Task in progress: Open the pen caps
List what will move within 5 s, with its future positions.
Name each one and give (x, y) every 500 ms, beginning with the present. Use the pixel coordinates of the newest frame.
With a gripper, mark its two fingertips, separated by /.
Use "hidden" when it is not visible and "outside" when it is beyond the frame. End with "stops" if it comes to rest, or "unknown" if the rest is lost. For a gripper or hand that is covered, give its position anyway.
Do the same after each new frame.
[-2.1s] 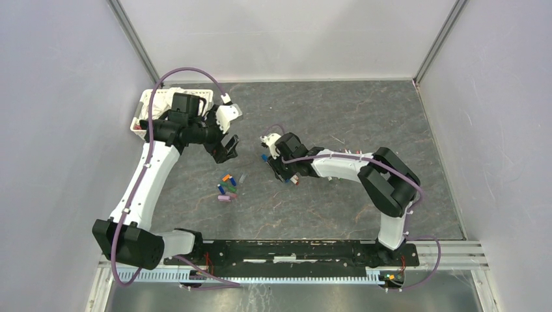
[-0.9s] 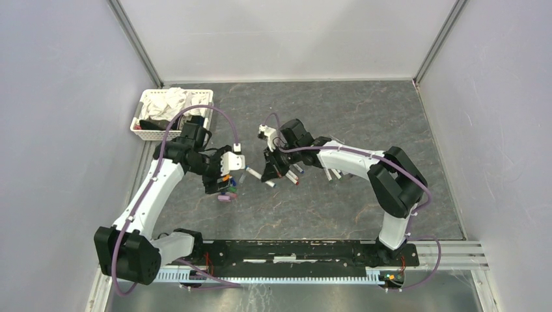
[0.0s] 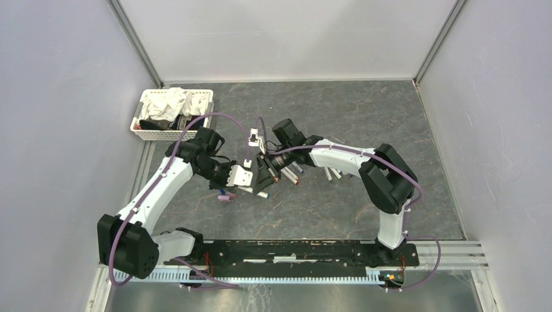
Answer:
white marker with blue end: (253, 190) (253, 191) (272, 185) (299, 177) (327, 169) (337, 166) (337, 165) (337, 165) hidden hidden hidden
robot's left gripper: (237, 184)/(235, 189) (236, 185)/(235, 189) (236, 182)/(235, 186) (232, 167)/(231, 171) (247, 178)/(246, 181) (246, 181)/(246, 186) (248, 164)/(247, 181) (246, 143)/(249, 164) (233, 133)/(242, 155) (232, 137)/(240, 159) (235, 143)/(242, 164)
robot's right gripper: (254, 191)/(254, 191) (247, 191)/(248, 189) (242, 191)/(242, 191) (278, 190)/(279, 189) (328, 156)/(329, 156) (338, 154)/(340, 154) (336, 155)/(342, 154) (320, 159)/(327, 157) (287, 175)/(291, 172) (284, 178)/(288, 175) (285, 179)/(286, 178)

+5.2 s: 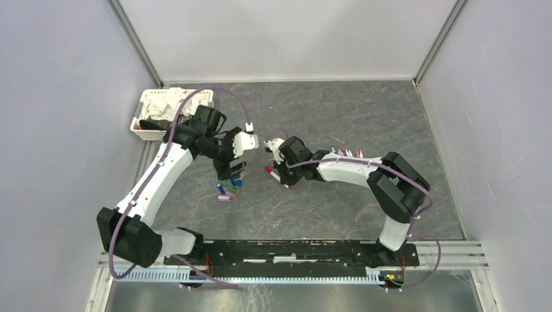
white marker with red end: (279, 179) (262, 189) (260, 194) (260, 194) (271, 194) (303, 179) (327, 168) (341, 168) (344, 168) hidden hidden
red marker cap: (269, 170) (248, 180) hidden hidden hidden hidden hidden hidden (237, 178) stops
robot's left gripper: (237, 154)/(240, 176) (243, 170)/(240, 191) (244, 186)/(242, 192) (243, 191)/(243, 193) (237, 184)/(236, 186) (231, 176)/(230, 178) (234, 177)/(235, 179) (235, 173)/(238, 185) (233, 139)/(240, 160) (218, 134)/(232, 154) (219, 146)/(232, 165)
robot's right gripper: (283, 180)/(283, 180) (266, 190)/(266, 190) (263, 194)/(263, 194) (253, 196)/(254, 195) (269, 198)/(269, 198) (296, 178)/(296, 178) (335, 163)/(335, 163) (342, 161)/(345, 161) (321, 153)/(328, 151) (286, 171)/(293, 165) (288, 172)/(292, 168)

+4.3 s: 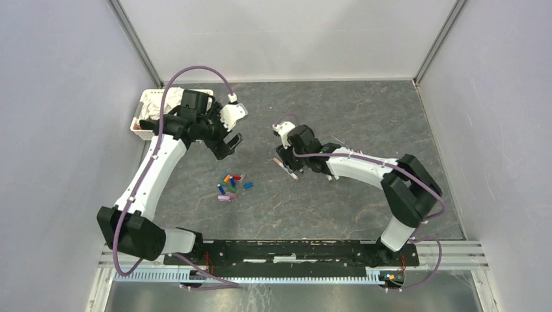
white marker with peach end: (287, 170) (287, 170) (286, 171) (279, 175) (266, 192) (264, 200) (261, 201) (263, 200) (269, 197) (292, 196) (323, 168)
peach marker cap: (277, 160) (276, 161) (276, 161) (267, 167) (250, 185) (251, 194) hidden hidden hidden hidden hidden
robot's left gripper: (220, 131)/(233, 151) (218, 146)/(231, 165) (222, 147)/(235, 166) (230, 156)/(237, 178) (244, 174)/(242, 197) (249, 190)/(247, 202) (248, 199)/(248, 200) (248, 198)/(248, 200) (252, 195)/(252, 196) (231, 187)/(231, 188) (237, 181)/(238, 182)
robot's right gripper: (286, 164)/(293, 158) (287, 173)/(293, 168) (289, 171)/(289, 170) (283, 175)/(283, 175) (268, 193)/(268, 193) (265, 202)/(265, 202) (260, 202)/(261, 199) (253, 205)/(253, 205) (259, 201)/(259, 200) (286, 201)/(287, 199) (315, 167)/(317, 166)

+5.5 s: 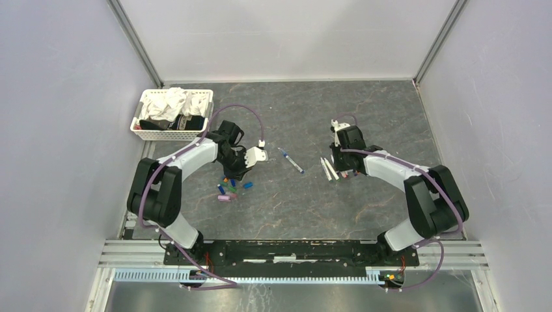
blue and white pen: (291, 160) (291, 160) (291, 160) (291, 160) (291, 159) (293, 154) (283, 156) (273, 168) (267, 179) (264, 184) (260, 185)
robot's left gripper: (241, 177)/(241, 179) (242, 173)/(244, 179) (240, 142)/(245, 157) (226, 130)/(239, 152) (218, 121)/(235, 142) (220, 134)/(236, 155) (226, 146)/(236, 172) (228, 150)/(231, 178) (229, 152)/(229, 180) (236, 158)/(232, 184) (241, 163)/(235, 187)
robot's right gripper: (336, 166)/(338, 165) (334, 163)/(341, 162) (293, 159)/(306, 151) (291, 167)/(299, 161) (296, 165)/(296, 165) (297, 157)/(297, 157) (286, 160)/(286, 160) (278, 170)/(278, 170) (272, 181)/(272, 181) (269, 188)/(269, 188) (265, 190)/(265, 190)

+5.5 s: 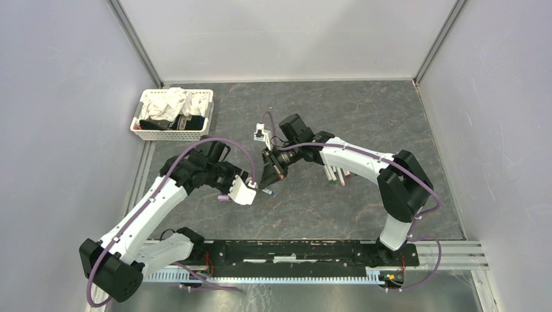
robot's right gripper: (259, 187)/(259, 187) (257, 187)/(257, 187) (247, 187)/(249, 184) (244, 187)/(244, 187) stops

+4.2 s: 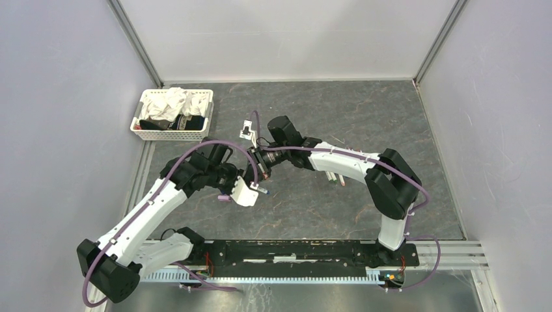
blue and white pen: (250, 185) (251, 185) (252, 182) (253, 180) (254, 179) (254, 179) (255, 182) (256, 184) (263, 189) (294, 210) (288, 210)
robot's left gripper: (243, 177)/(242, 179) (244, 178)/(243, 180) (245, 177)/(244, 179) (246, 173)/(245, 176) (246, 174)/(245, 176) (246, 174)/(245, 176) (244, 175)/(243, 177) (246, 177)/(246, 179) (247, 177)/(246, 180) (217, 157)/(217, 159) (233, 164)/(232, 166)
robot's right gripper: (241, 188)/(241, 188) (243, 188)/(243, 188) (244, 186)/(244, 186) (245, 182)/(245, 182) (246, 182)/(247, 182) (247, 182)/(247, 182) (245, 184)/(245, 184) (249, 187)/(249, 187) (250, 187)/(250, 187) (276, 200)/(276, 200) (281, 211)/(281, 211)

